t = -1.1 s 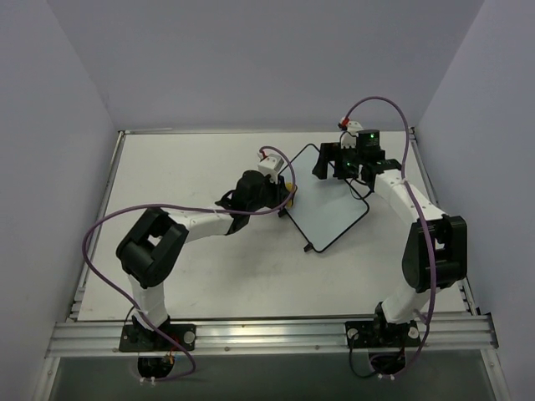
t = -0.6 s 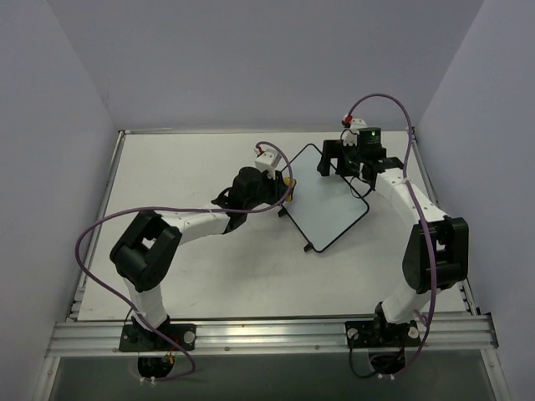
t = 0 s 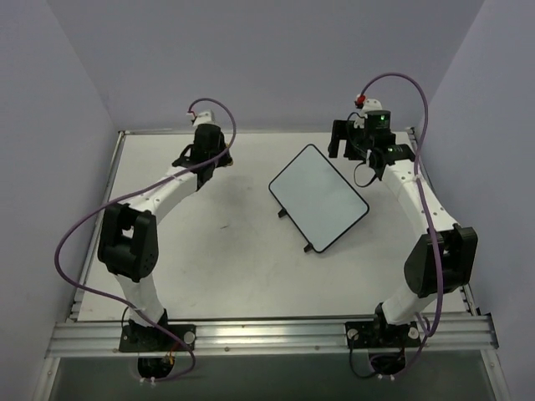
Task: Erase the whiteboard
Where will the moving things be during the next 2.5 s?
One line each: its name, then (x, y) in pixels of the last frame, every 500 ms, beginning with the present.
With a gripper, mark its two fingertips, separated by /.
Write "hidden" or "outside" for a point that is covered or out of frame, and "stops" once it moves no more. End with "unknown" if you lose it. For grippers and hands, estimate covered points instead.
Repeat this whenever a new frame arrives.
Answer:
yellow eraser: (227, 157) (197, 167) (194, 174) hidden hidden hidden
robot's left gripper: (221, 155)/(227, 153) (193, 168)/(199, 165) (185, 172)/(201, 165) (213, 137)/(238, 131) (229, 169)/(257, 171) unknown
robot's right gripper: (329, 148)/(358, 149) (331, 148)/(360, 150) (332, 149)/(361, 151) (336, 139)/(368, 142) (340, 147)/(372, 151) unknown

